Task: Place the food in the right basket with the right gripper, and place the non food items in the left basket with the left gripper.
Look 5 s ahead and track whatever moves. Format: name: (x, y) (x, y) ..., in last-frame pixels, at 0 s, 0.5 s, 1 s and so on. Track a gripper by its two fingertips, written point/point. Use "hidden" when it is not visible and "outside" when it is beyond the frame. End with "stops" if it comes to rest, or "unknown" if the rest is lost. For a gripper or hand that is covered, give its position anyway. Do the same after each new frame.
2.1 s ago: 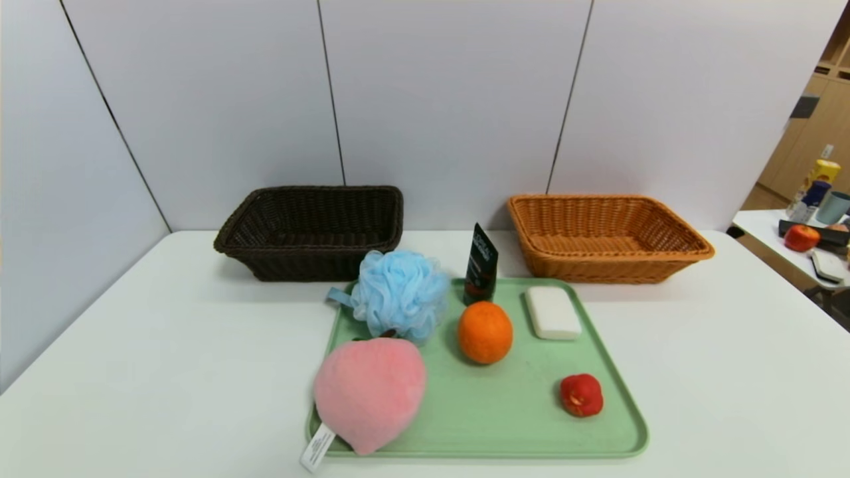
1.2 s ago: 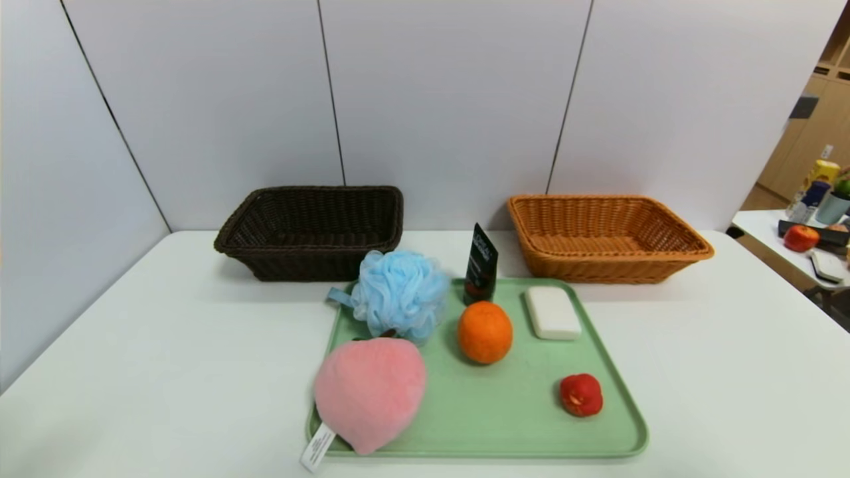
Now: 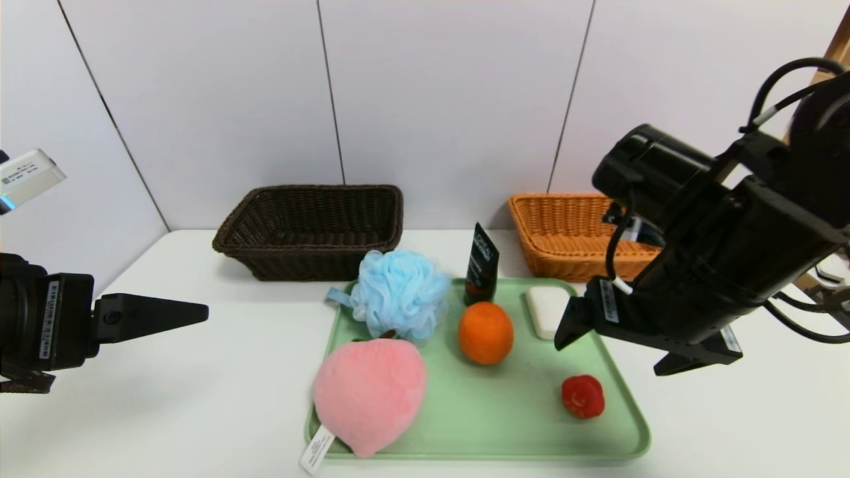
small red fruit: (582, 396) (582, 396) (582, 396) (578, 394) (576, 386) (555, 310) (460, 162) (396, 148) (368, 181) (357, 222) (358, 234)
robot's left gripper: (114, 322)/(193, 314) (116, 332)/(194, 324) (119, 344)/(197, 337) (120, 350)/(199, 343) (121, 361)/(200, 356) (120, 364)/(199, 359) (120, 365)/(199, 361) (121, 353)/(197, 349) (113, 365)/(190, 363) (109, 370)/(187, 368) (105, 371)/(182, 370)
robot's right gripper: (568, 347)/(662, 368) (551, 382)/(641, 399) (539, 391)/(626, 410) (549, 391)/(602, 404) (567, 395)/(599, 404) (544, 303)/(570, 316) (448, 122)/(467, 138) (382, 143)/(399, 152) (356, 182)/(373, 186) (347, 204)/(376, 208) (338, 171)/(387, 178)

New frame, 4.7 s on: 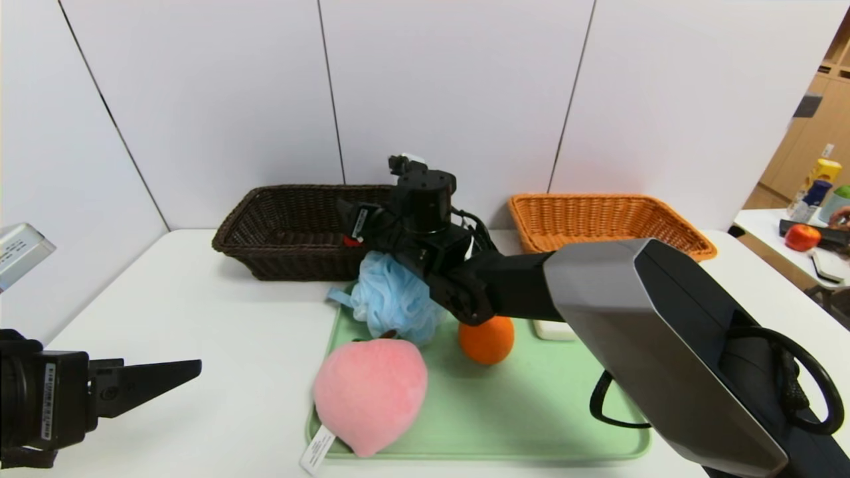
orange: (485, 333) (485, 333) (485, 333) (485, 333) (485, 333) (485, 333) (485, 333) (487, 333) (489, 333) (518, 300) (565, 243)
robot's left gripper: (108, 372)/(185, 371) (107, 364)/(183, 363) (138, 328)/(209, 330) (144, 313)/(218, 314) (148, 320)/(221, 331) (149, 320)/(223, 330) (150, 324)/(224, 335) (150, 337)/(224, 350) (150, 339)/(224, 353) (146, 344)/(219, 360) (139, 352)/(212, 370)
robot's right gripper: (343, 201)/(378, 205) (353, 145)/(409, 157) (436, 64)/(506, 107) (521, 249)/(605, 279) (495, 302)/(576, 322) (474, 311)/(547, 325) (463, 316)/(533, 328) (456, 322)/(523, 335) (461, 330)/(514, 340) (463, 327)/(508, 337) (466, 248)/(513, 276)

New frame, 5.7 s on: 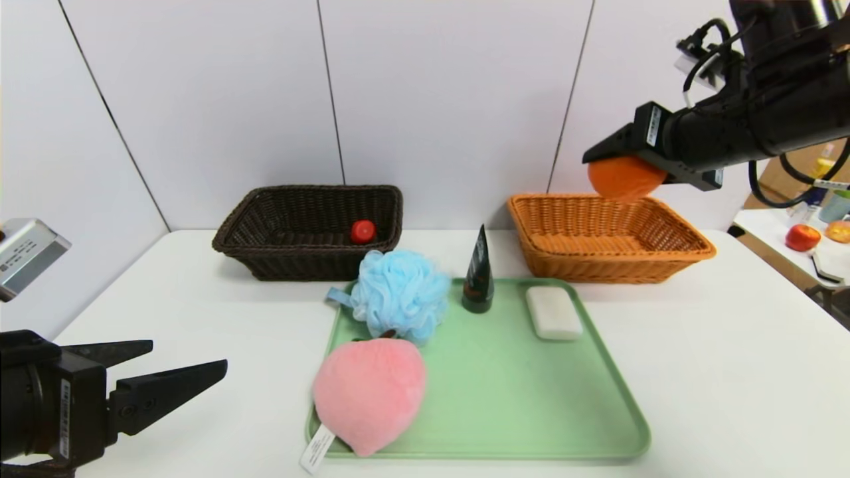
orange: (627, 169) (626, 204) (626, 216) (620, 230) (619, 230) (618, 231) (618, 231) (618, 231) hidden hidden hidden
robot's left gripper: (139, 353)/(212, 370) (140, 356)/(213, 373) (137, 366)/(210, 385) (137, 367)/(210, 386) (138, 363)/(211, 380) (148, 359)/(221, 375) (150, 363)/(223, 380) (143, 376)/(215, 394) (142, 376)/(215, 394) (142, 380)/(215, 398) (146, 384)/(217, 403)
robot's right gripper: (599, 165)/(637, 183) (607, 199)/(643, 210) (609, 211)/(643, 221) (609, 216)/(649, 229) (613, 182)/(662, 201) (630, 159)/(690, 191) (641, 154)/(712, 183) (595, 197)/(669, 220) (437, 230)/(515, 274) (387, 316)/(469, 346) (364, 356)/(444, 383)

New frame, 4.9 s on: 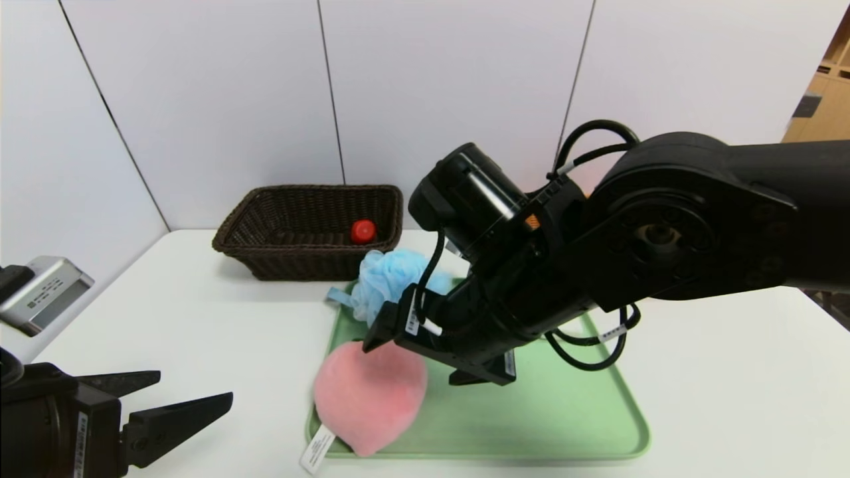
pink plush peach: (369, 393) (369, 393) (368, 394) (367, 395) (363, 379) (358, 359) (410, 300) (548, 183) (581, 180) (574, 207) (580, 207)
robot's left gripper: (146, 384)/(217, 404) (146, 387)/(217, 407) (146, 394)/(216, 415) (146, 396)/(217, 417) (146, 397)/(216, 418) (147, 399)/(216, 421) (147, 399)/(216, 421) (154, 383)/(223, 404) (156, 385)/(225, 405) (155, 387)/(225, 407) (159, 376)/(228, 394)
robot's right gripper: (370, 352)/(451, 379) (350, 357)/(424, 385) (351, 374)/(423, 403) (347, 380)/(419, 409) (367, 385)/(402, 400) (355, 360)/(386, 377) (415, 214)/(437, 245) (571, 151)/(587, 162) (586, 178)/(605, 185) (575, 202)/(600, 211) (575, 196)/(614, 209)

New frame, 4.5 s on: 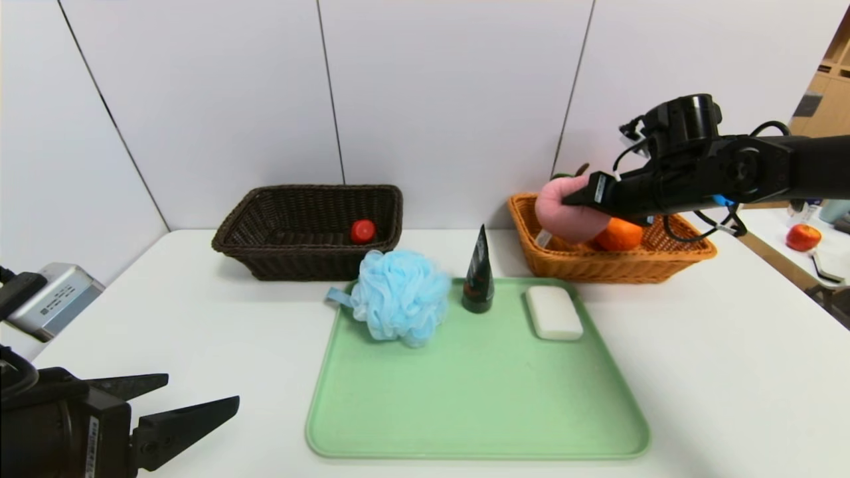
robot's left gripper: (155, 387)/(225, 407) (160, 374)/(230, 391) (174, 370)/(242, 386) (177, 372)/(244, 388) (213, 298)/(279, 300) (286, 255)/(356, 248) (327, 281)/(400, 282) (352, 277)/(421, 274) (368, 287)/(430, 284) (376, 300)/(433, 298) (390, 304)/(418, 304)
robot's right gripper: (574, 202)/(600, 211) (575, 195)/(615, 208) (580, 191)/(626, 207) (579, 193)/(629, 208) (615, 200)/(679, 213) (673, 238)/(756, 251) (680, 248)/(763, 256) (694, 273)/(778, 278) (699, 283)/(783, 287) (696, 298)/(779, 300) (693, 306)/(775, 306)

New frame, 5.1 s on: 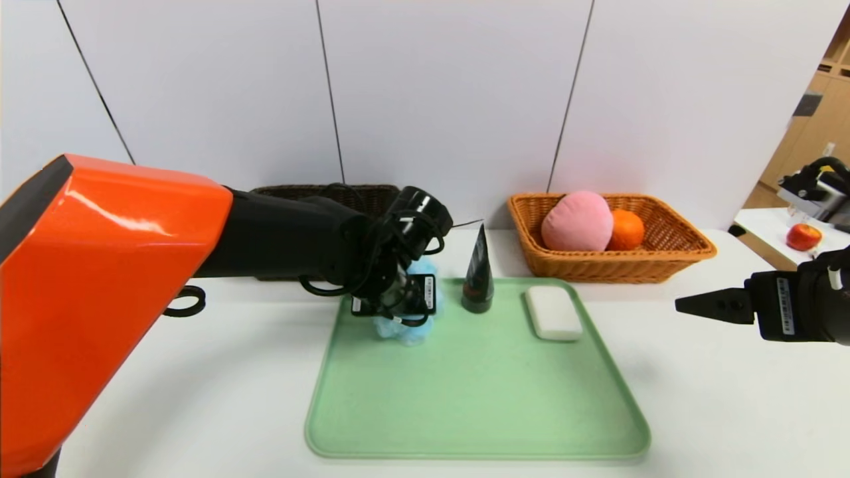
blue bath pouf: (402, 299) (395, 283) (359, 255) (316, 224) (273, 193) (284, 219) (283, 223) hidden (283, 223) stops
robot's left gripper: (391, 305)/(417, 304) (389, 301)/(414, 299) (306, 225)/(333, 221) (249, 176)/(270, 173) (260, 207)/(276, 205) (249, 213)/(290, 207) (244, 182)/(299, 173) (332, 225)/(405, 208) (391, 287)/(470, 287) (443, 285)/(516, 297) (461, 279)/(530, 286)
robot's right gripper: (694, 310)/(776, 310) (695, 314)/(777, 314) (684, 300)/(764, 302) (678, 309)/(757, 310) (679, 316)/(758, 317) (681, 317)/(759, 318) (682, 320)/(761, 321) (672, 303)/(748, 305) (660, 298)/(733, 303) (647, 287)/(716, 293) (636, 285)/(703, 292)

